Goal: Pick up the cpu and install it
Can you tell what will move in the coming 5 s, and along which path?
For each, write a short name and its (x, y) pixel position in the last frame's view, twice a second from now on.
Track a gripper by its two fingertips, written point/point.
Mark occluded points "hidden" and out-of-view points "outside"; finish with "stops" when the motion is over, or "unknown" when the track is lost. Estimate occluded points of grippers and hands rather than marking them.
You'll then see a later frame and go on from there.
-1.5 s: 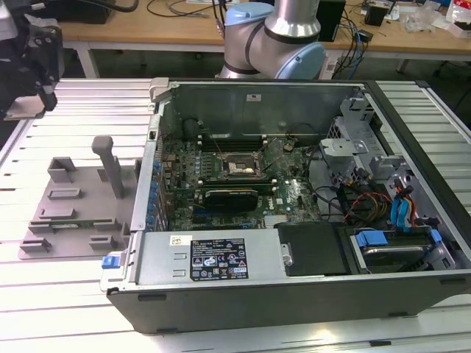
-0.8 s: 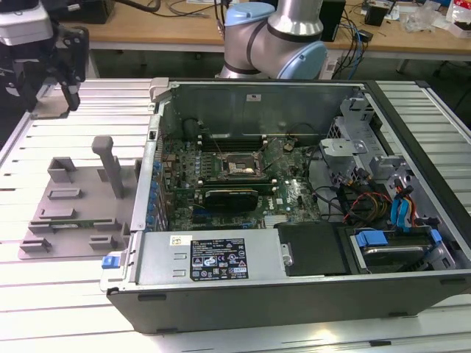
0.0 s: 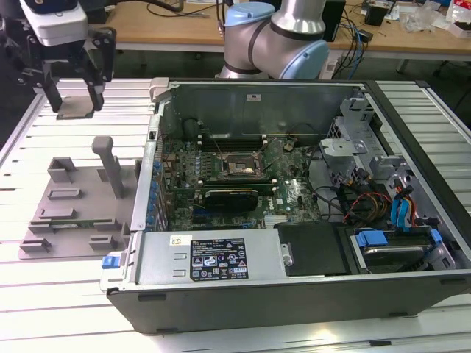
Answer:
square silver CPU: (76, 107) (94, 107) (111, 107) (129, 107) (145, 107) (154, 107) (165, 106) (179, 106) (194, 106) (202, 106) (211, 106)
gripper: (102, 114)/(68, 115) (120, 113)/(86, 115) (139, 113)/(106, 115) (154, 113)/(122, 115) (167, 113)/(135, 114) (176, 113)/(144, 114) (185, 113)/(154, 114) (198, 113)/(167, 114) (211, 112)/(180, 114) (218, 112)/(187, 114) (227, 112)/(196, 114)

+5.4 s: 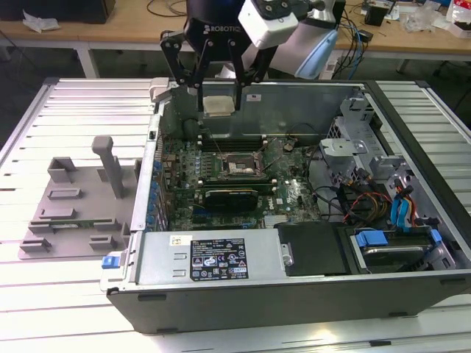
square silver CPU: (219, 106) (224, 110) (229, 115) (235, 119) (238, 123) (240, 126) (242, 129) (241, 132) (240, 136) (238, 137) (233, 138)
gripper: (235, 112)/(205, 114) (241, 115)/(211, 117) (245, 121)/(216, 122) (249, 124)/(221, 125) (250, 127)/(223, 128) (252, 129)/(225, 131) (254, 132)/(228, 134) (253, 136)/(228, 137) (252, 139)/(227, 140) (250, 141)/(226, 142) (244, 139)/(220, 141)

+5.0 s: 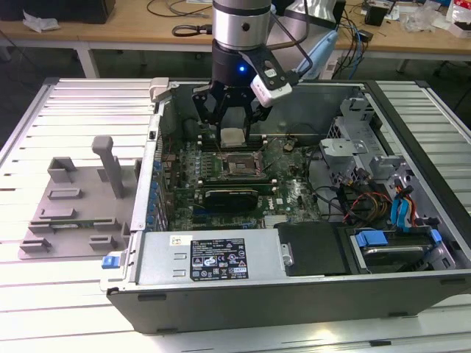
gripper: (244, 139)/(220, 141) (243, 139)/(220, 141) (243, 139)/(220, 141) (243, 139)/(220, 141) (243, 140)/(219, 140) (243, 141)/(219, 139) (242, 142)/(219, 137) (241, 143)/(219, 136) (240, 144)/(219, 135) (239, 144)/(220, 134) (237, 146)/(222, 132)

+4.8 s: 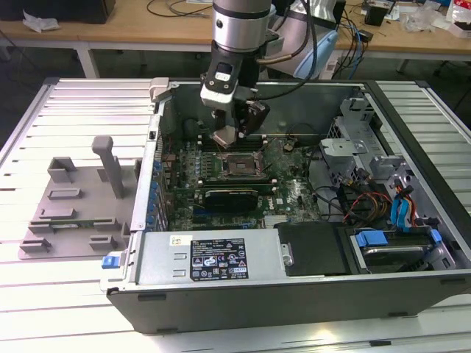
square silver CPU: (226, 137) (225, 136) (225, 136) (226, 136) (227, 137) (228, 138) (235, 141) (240, 144) (241, 146) stops
gripper: (238, 145)/(221, 133) (236, 146)/(222, 132) (234, 147)/(224, 132) (232, 148)/(225, 132) (231, 149)/(227, 132) (233, 150)/(229, 134) (238, 153)/(234, 136) (245, 156)/(241, 139) (245, 158)/(241, 142) stops

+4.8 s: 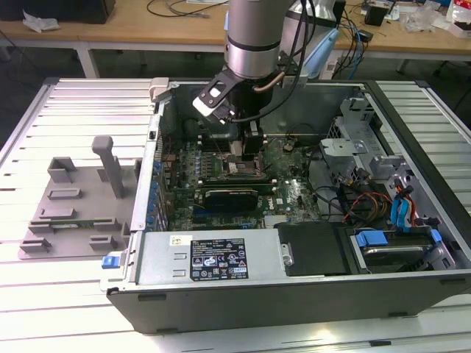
square silver CPU: (241, 148) (242, 151) (242, 155) (242, 156) (242, 158) (241, 159) (240, 160) stops
gripper: (247, 160)/(243, 144) (247, 162)/(243, 146) (247, 165)/(243, 149) (246, 168)/(243, 152) (246, 169)/(243, 153) (245, 170)/(242, 154) (243, 172)/(241, 156) stops

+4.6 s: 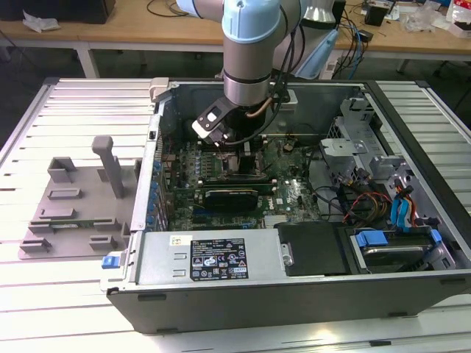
gripper: (243, 174)/(241, 159) (243, 174)/(241, 159) (243, 175)/(241, 160) (243, 176)/(241, 158) (244, 172)/(241, 154) (243, 170)/(242, 157) (243, 164)/(243, 164) (243, 160)/(243, 160) stops

